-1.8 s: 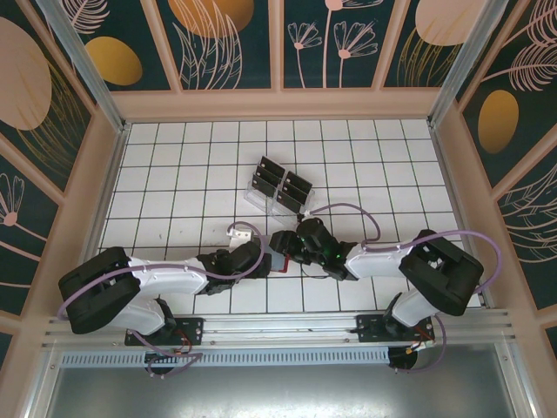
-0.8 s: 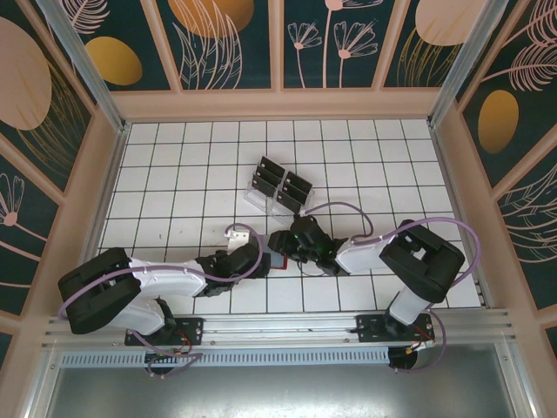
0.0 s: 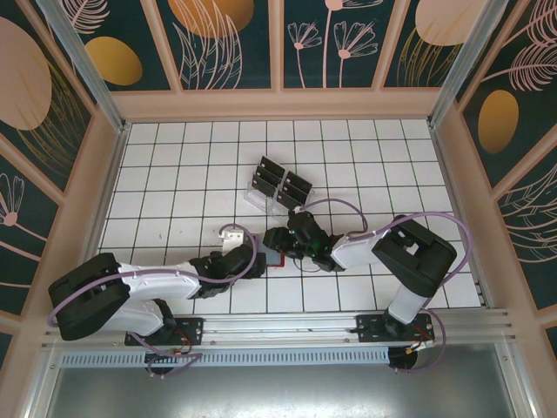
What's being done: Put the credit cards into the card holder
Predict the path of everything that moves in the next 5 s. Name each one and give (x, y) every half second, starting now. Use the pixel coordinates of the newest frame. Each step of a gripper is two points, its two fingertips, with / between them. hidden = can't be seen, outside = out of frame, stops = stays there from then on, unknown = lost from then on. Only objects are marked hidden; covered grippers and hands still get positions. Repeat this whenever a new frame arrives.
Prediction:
robot's left gripper: (230, 255)/(259, 256) (224, 250)/(255, 252) (224, 252)/(254, 255) (221, 255)/(251, 255) (221, 255)/(251, 254) (221, 254)/(251, 254) (206, 242)/(237, 237) (205, 241)/(236, 235) (209, 230)/(240, 225) (212, 227)/(244, 223) (210, 225)/(240, 219)
robot's right gripper: (265, 238)/(274, 242) (264, 239)/(274, 243) (265, 240)/(274, 244) (265, 240)/(274, 244) (267, 242)/(277, 246) (259, 238)/(268, 242) (235, 227)/(245, 231) (230, 233)/(240, 236) (244, 244)/(255, 246) (260, 252)/(271, 253) (275, 201)/(286, 202)

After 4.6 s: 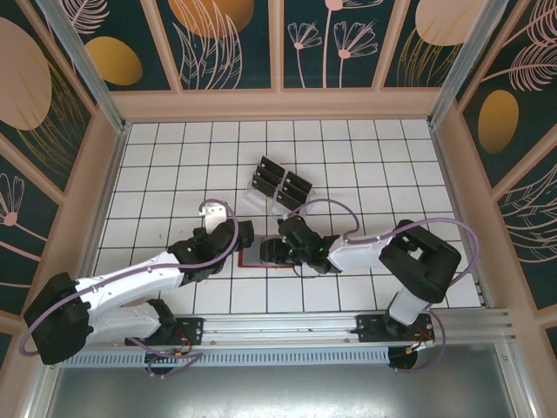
black credit card: (289, 202) (289, 202) (289, 202) (287, 201) (283, 200) (279, 195) (275, 194) (275, 228) (272, 237) (271, 238) (274, 242)
robot's left gripper: (212, 227)/(244, 223) (209, 224)/(239, 218) (217, 220)/(245, 214) (220, 219)/(247, 214) (221, 221)/(248, 215) (221, 221)/(248, 215) (219, 225)/(247, 220) (218, 237)/(248, 238) (211, 247)/(241, 247) stops
robot's right gripper: (262, 252)/(273, 253) (285, 185)/(296, 186) (286, 191)/(295, 189) (287, 198)/(295, 194) (289, 198)/(291, 197) (287, 193)/(287, 193) (278, 189)/(278, 189) (276, 231)/(276, 231) (279, 235)/(279, 235) (276, 236)/(276, 236) (279, 241)/(279, 241)

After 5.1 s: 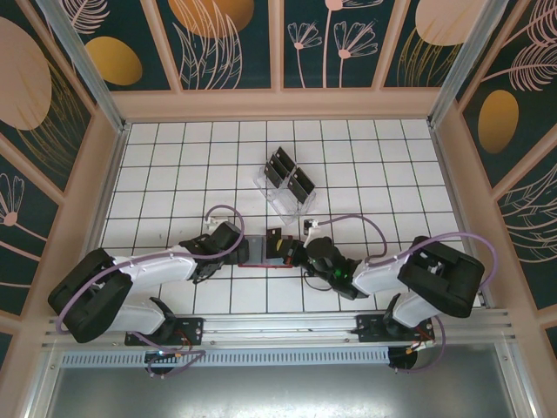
black credit card: (274, 243) (272, 244) (270, 244) (268, 246) (269, 248) (270, 251) (269, 251) (267, 251) (264, 250) stops
robot's right gripper: (280, 242)/(280, 242) (278, 243)/(278, 243) (277, 243)/(277, 243) (275, 245)/(275, 245) (276, 247)/(276, 247) (277, 250)/(277, 250) (274, 250)/(274, 250) (272, 251)/(272, 251) (263, 245)/(266, 248) (259, 243)/(268, 247) (262, 243)/(272, 246)

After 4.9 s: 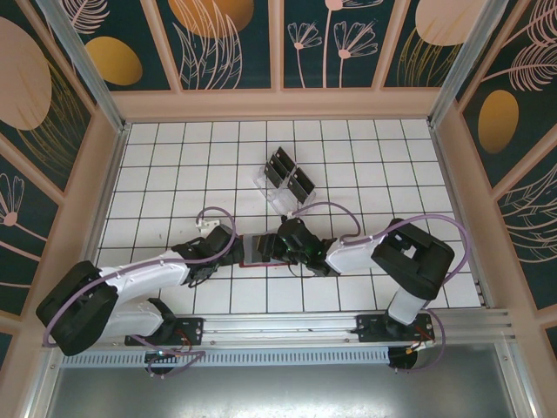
black credit card: (264, 248) (259, 247) (255, 246) (253, 246) (253, 246) (252, 246) stops
robot's right gripper: (262, 243)/(272, 246) (261, 242)/(272, 245) (253, 241)/(264, 243) (251, 242)/(264, 243) (260, 234)/(270, 235) (260, 240)/(266, 240) (257, 239)/(257, 239) (252, 243)/(256, 243) (253, 240)/(259, 240) (255, 245)/(261, 245) (254, 246)/(260, 246)

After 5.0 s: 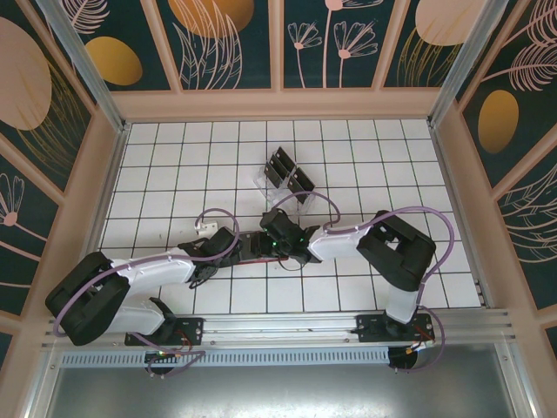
robot's left gripper: (199, 254)/(229, 249) (199, 254)/(229, 249) (195, 249)/(226, 242) (204, 236)/(234, 230) (211, 236)/(241, 231) (213, 237)/(242, 232) (212, 239)/(242, 234) (213, 244)/(242, 240) (216, 250)/(245, 247) (223, 251)/(251, 250) (223, 253)/(252, 252)
robot's right gripper: (254, 246)/(260, 246) (250, 247)/(256, 247) (247, 240)/(258, 241) (261, 233)/(273, 233) (266, 236)/(278, 235) (265, 235)/(277, 234) (264, 237)/(275, 237) (258, 236)/(269, 237) (254, 235)/(264, 237) (252, 236)/(261, 238) (250, 236)/(259, 239)

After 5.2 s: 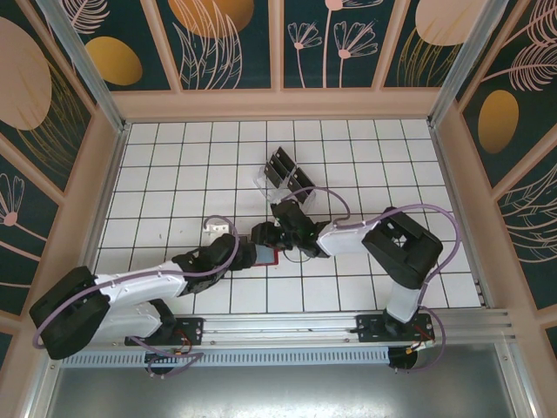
robot's right gripper: (253, 236)/(263, 238) (257, 231)/(268, 231) (247, 236)/(256, 236) (248, 235)/(257, 236) (246, 237)/(256, 237) (246, 236)/(256, 237) (246, 236)/(256, 237) (250, 231)/(261, 233) (253, 236)/(263, 238) (243, 238)/(254, 241) (239, 238)/(249, 240)

